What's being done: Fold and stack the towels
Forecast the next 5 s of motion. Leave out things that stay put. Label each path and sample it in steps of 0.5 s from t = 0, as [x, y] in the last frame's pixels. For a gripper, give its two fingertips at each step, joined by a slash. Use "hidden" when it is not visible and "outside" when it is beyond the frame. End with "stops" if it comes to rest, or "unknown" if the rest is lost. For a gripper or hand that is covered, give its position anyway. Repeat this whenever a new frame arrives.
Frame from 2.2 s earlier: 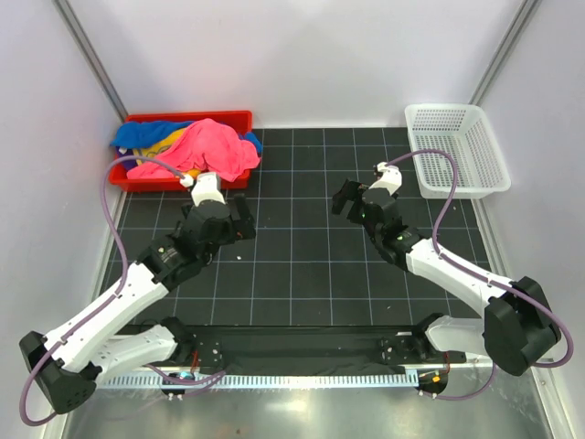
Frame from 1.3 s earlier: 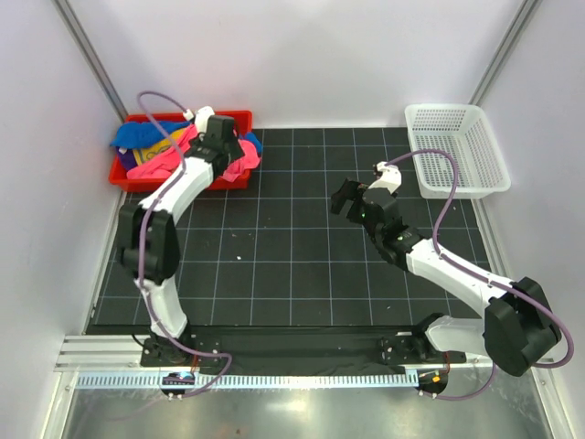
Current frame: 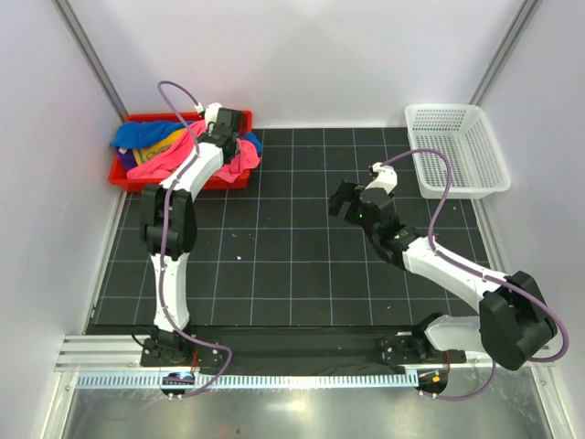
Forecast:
pink towel: [205, 152] [206, 152] [240, 177] [273, 212] [298, 255] [306, 269] [306, 268] [306, 268] [308, 264] [313, 255] [315, 254]
robot's left gripper: [222, 155]/[222, 155] [223, 128]/[223, 128] [275, 148]/[275, 148] [312, 239]/[312, 239] [331, 276]/[333, 277] [248, 224]/[262, 219] [240, 230]/[251, 224] [244, 231]/[254, 225] [245, 229]/[256, 223] [254, 214]/[265, 208] [270, 204]/[281, 199]
robot's right gripper: [331, 199]/[360, 205] [331, 199]/[360, 205] [344, 195]/[373, 203] [355, 188]/[385, 199] [336, 190]/[366, 195] [288, 184]/[311, 184] [278, 196]/[294, 193] [276, 200]/[287, 198] [290, 199]/[292, 198] [301, 163]/[302, 163] [304, 160]/[306, 160]

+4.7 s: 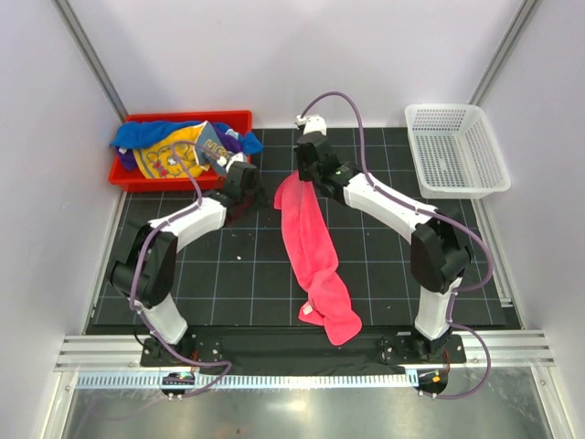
pink towel: [314, 254] [315, 253] [315, 252] [315, 250] [314, 248] [315, 235] [316, 231] [324, 238] [318, 226] [316, 218] [314, 209]
robot's left gripper: [261, 205]/[272, 199] [271, 206]/[282, 201] [275, 200]/[283, 196] [277, 198]/[281, 196] [277, 200]/[277, 200] [265, 166]/[265, 166] [265, 186]/[265, 186] [255, 207]/[255, 207] [242, 179]/[242, 179] [245, 158]/[245, 158] [256, 112]/[256, 112]
robot's right gripper: [303, 166]/[305, 165] [306, 163]/[307, 162] [317, 162]/[319, 162] [322, 164]/[323, 164] [325, 165]/[326, 164] [336, 154]/[337, 154] [358, 164]/[359, 164] [372, 172]/[373, 172] [373, 138]/[374, 138] [378, 136]/[379, 136] [355, 113]/[357, 113]

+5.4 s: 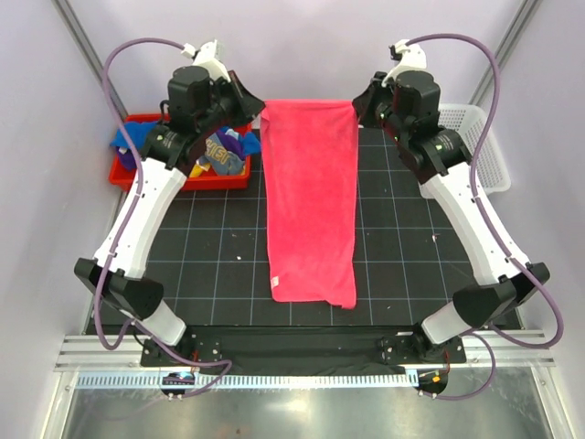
pink towel: [312, 198] [328, 181] [370, 196] [387, 210] [355, 205] [354, 206] [357, 211] [358, 215] [348, 210] [346, 207] [344, 205]
robot's left gripper: [264, 103]/[264, 103] [245, 110]/[245, 110] [207, 110]/[207, 110] [296, 178]/[305, 178] [312, 171]/[330, 176] [318, 154]/[333, 163] [331, 159]/[343, 172] [335, 168]/[342, 183] [337, 170]/[342, 187] [333, 172]/[336, 185] [327, 177]/[331, 187]
robot's right gripper: [355, 101]/[357, 101] [380, 95]/[381, 94] [419, 98]/[421, 98] [387, 102]/[388, 102] [383, 103]/[385, 103] [382, 108]/[384, 108] [383, 122]/[384, 121] [375, 118]/[376, 117] [352, 116]/[353, 115] [357, 111]/[358, 110] [359, 110]/[360, 109]

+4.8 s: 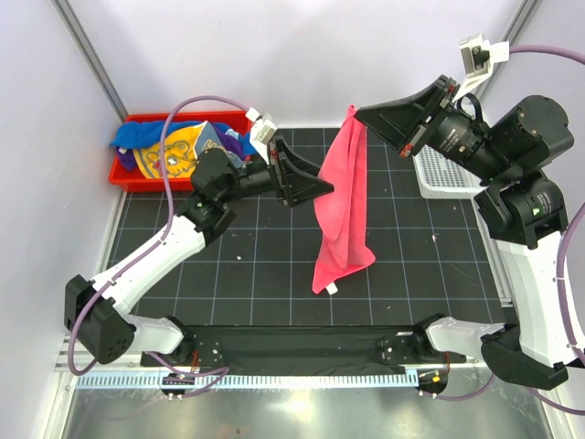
pink towel: [344, 206] [345, 204] [343, 197] [335, 190] [328, 205] [309, 226] [306, 206] stops
robot's left gripper: [330, 175]/[333, 186] [324, 180]/[328, 189] [317, 188]/[317, 188] [295, 158]/[295, 158] [278, 144]/[278, 144] [290, 127]/[290, 127] [284, 120]/[288, 119] [273, 130]/[289, 124] [278, 213]/[292, 208] [255, 263]/[271, 257] [250, 269]/[267, 263]
robot's right gripper: [357, 111]/[358, 110] [361, 109]/[362, 108] [366, 106]/[367, 106] [390, 110]/[391, 109] [411, 108]/[413, 107] [340, 102]/[342, 102] [341, 126]/[343, 127] [342, 120]/[363, 126] [352, 200]/[370, 205] [355, 259]/[371, 264] [342, 276]/[358, 279]

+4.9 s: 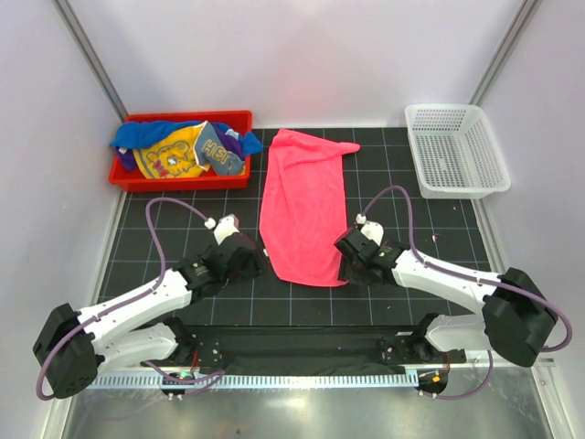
pink towel: [306, 209] [306, 209] [306, 206] [304, 195] [305, 194] [305, 192] [305, 192] [305, 192] [305, 192] [306, 202] [301, 218]
robot's left gripper: [250, 269]/[267, 263] [247, 270]/[264, 264] [247, 271]/[266, 265] [259, 267]/[277, 264] [266, 262]/[281, 260] [271, 257]/[285, 254] [273, 255]/[281, 252] [274, 257]/[282, 254] [280, 257]/[280, 257] [261, 261]/[261, 261] [241, 276]/[241, 276]
robot's right gripper: [342, 276]/[358, 279] [342, 279]/[354, 281] [343, 269]/[344, 269] [331, 221]/[331, 221] [342, 205]/[343, 205] [342, 202]/[343, 202] [344, 208]/[344, 208] [345, 212]/[345, 212] [348, 217]/[348, 217] [363, 247]/[363, 247] [368, 267]/[368, 267]

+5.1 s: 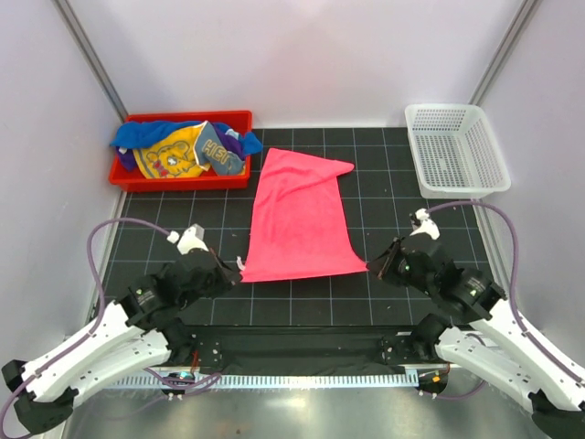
pink towel: [301, 219] [301, 192] [307, 130] [307, 85] [310, 77] [316, 92] [319, 143] [322, 206] [299, 212] [290, 183] [290, 187]
robot's left gripper: [240, 275]/[240, 275] [250, 183]/[250, 183] [250, 53]/[250, 53] [245, 7]/[245, 7] [249, 3]/[249, 3] [254, 21]/[254, 21] [240, 59]/[240, 59] [246, 78]/[246, 78] [270, 99]/[270, 99] [264, 102]/[264, 102] [268, 108]/[268, 108]
robot's right gripper: [369, 265]/[369, 266] [360, 171]/[360, 171] [379, 52]/[380, 53] outside outside [389, 15]/[390, 16] [464, 50]/[465, 50] [441, 73]/[442, 73] [362, 108]/[363, 108] [352, 117]/[352, 117] [355, 127]/[355, 127]

